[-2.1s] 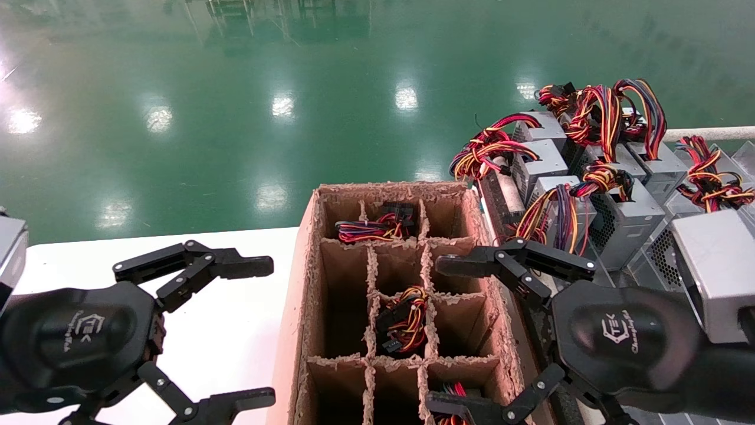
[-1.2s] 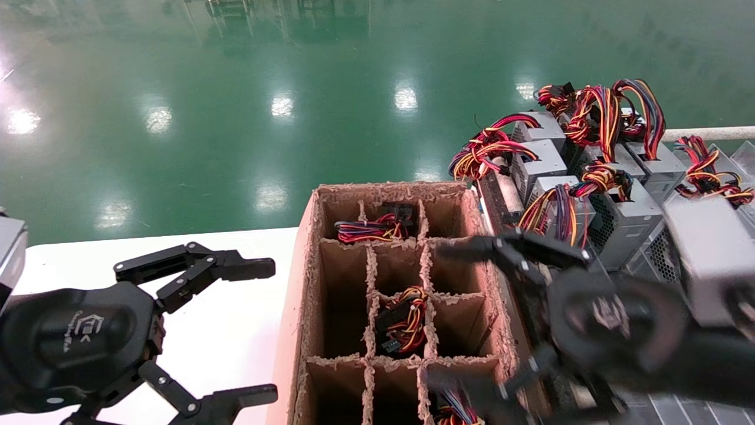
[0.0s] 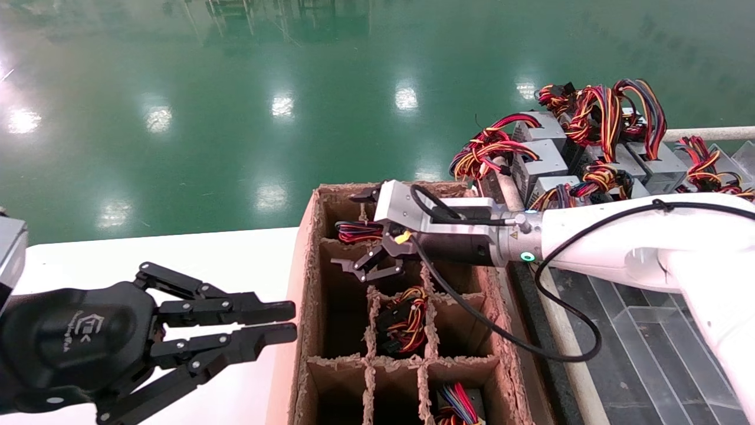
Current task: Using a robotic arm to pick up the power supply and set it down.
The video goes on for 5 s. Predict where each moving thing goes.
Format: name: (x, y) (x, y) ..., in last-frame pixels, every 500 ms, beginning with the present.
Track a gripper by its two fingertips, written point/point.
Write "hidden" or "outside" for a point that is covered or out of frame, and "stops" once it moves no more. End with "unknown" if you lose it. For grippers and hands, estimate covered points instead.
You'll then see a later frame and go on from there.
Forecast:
grey power supply with coloured cables: (389, 236) (389, 236) (389, 236) (390, 233) (390, 210) (410, 175) (471, 163) (582, 192) (665, 273) (629, 240) (613, 238)
robot's right gripper: (337, 266)/(349, 215) (345, 256)/(355, 215) (346, 243)/(351, 222) (353, 229)/(354, 224) (359, 170)/(360, 167) (390, 51)/(390, 46) outside (662, 53)/(664, 47) (709, 165)/(711, 161) (672, 141)/(674, 137) (623, 149)/(625, 146)

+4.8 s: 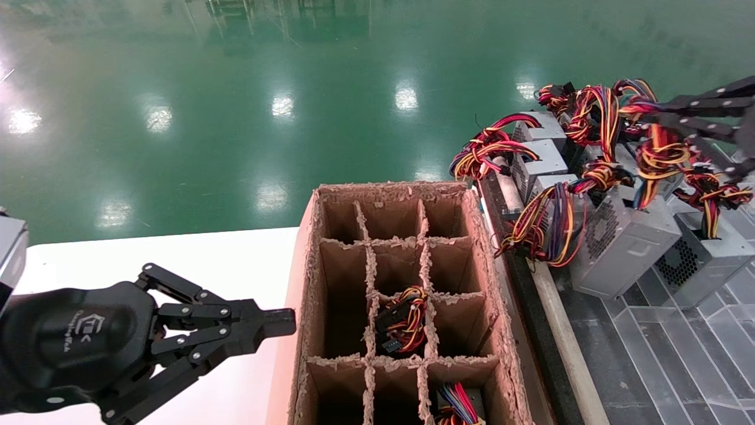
grey power supply with coloured cables: (625, 235) (595, 242) (594, 238) (586, 247) stops
robot's left gripper: (295, 330)/(295, 324) (295, 330)/(295, 324) (295, 330)/(295, 324) (295, 330)/(295, 324) (295, 330)/(295, 324) (295, 330)/(295, 324) (295, 330)/(295, 324) (295, 330)/(295, 324) (295, 330)/(295, 324) (295, 335)/(295, 320) (291, 356)/(291, 302)
robot's right gripper: (644, 138)/(646, 134) (603, 161)/(605, 158) (603, 155)/(605, 152) (583, 170)/(585, 166) (568, 173)/(569, 170) (564, 167)/(569, 158) (551, 148)/(568, 117) (528, 167)/(556, 112) (490, 224)/(515, 160) (460, 283)/(478, 211) (441, 357)/(450, 265)

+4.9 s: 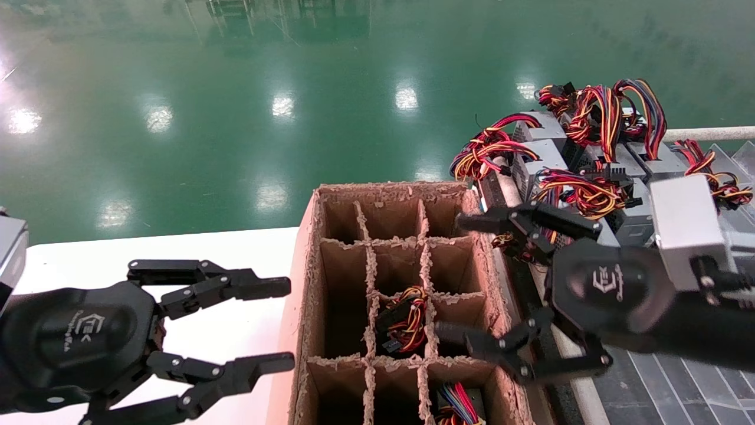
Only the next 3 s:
robot's left gripper: (293, 350)/(292, 306) (281, 381)/(282, 284) (271, 396)/(274, 274) stops
robot's right gripper: (443, 340)/(455, 254) (438, 419)/(439, 305) (438, 422)/(438, 307) (438, 416)/(439, 304) stops

